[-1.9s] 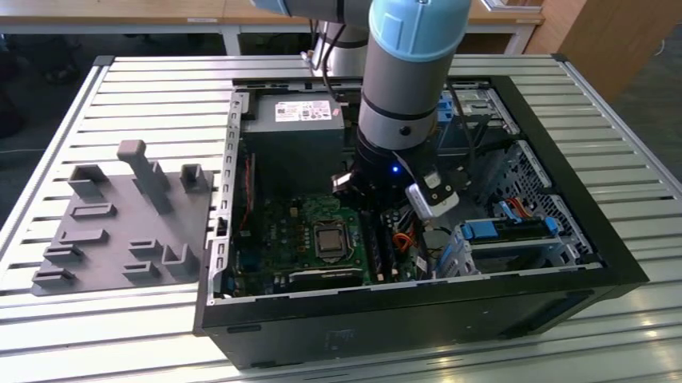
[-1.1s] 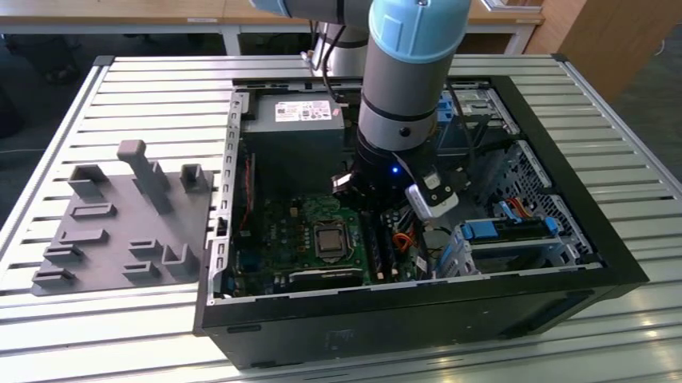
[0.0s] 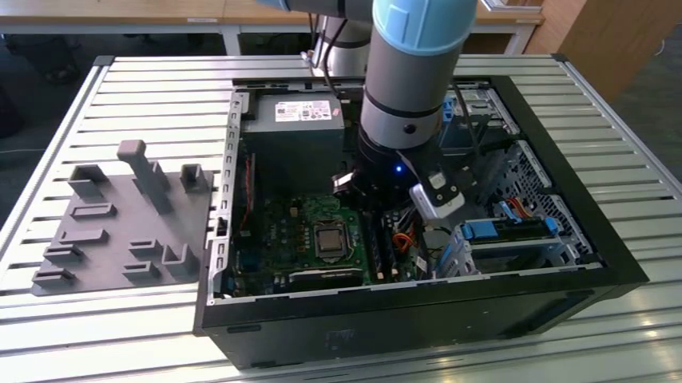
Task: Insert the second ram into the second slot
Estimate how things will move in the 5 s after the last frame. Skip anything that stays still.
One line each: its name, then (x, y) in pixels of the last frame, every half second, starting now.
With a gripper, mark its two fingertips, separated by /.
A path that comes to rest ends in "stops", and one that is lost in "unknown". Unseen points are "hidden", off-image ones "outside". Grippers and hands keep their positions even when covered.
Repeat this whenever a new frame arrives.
gripper: (376, 222)/(375, 222) (377, 226)/(376, 226) (378, 231)/(377, 231) (378, 235)/(378, 235) (379, 238)/(378, 238) (378, 240)/(378, 240) (378, 242)/(377, 242) (377, 243)/(377, 243) (379, 238)/(378, 238) (380, 233)/(380, 233) (381, 231)/(380, 231)

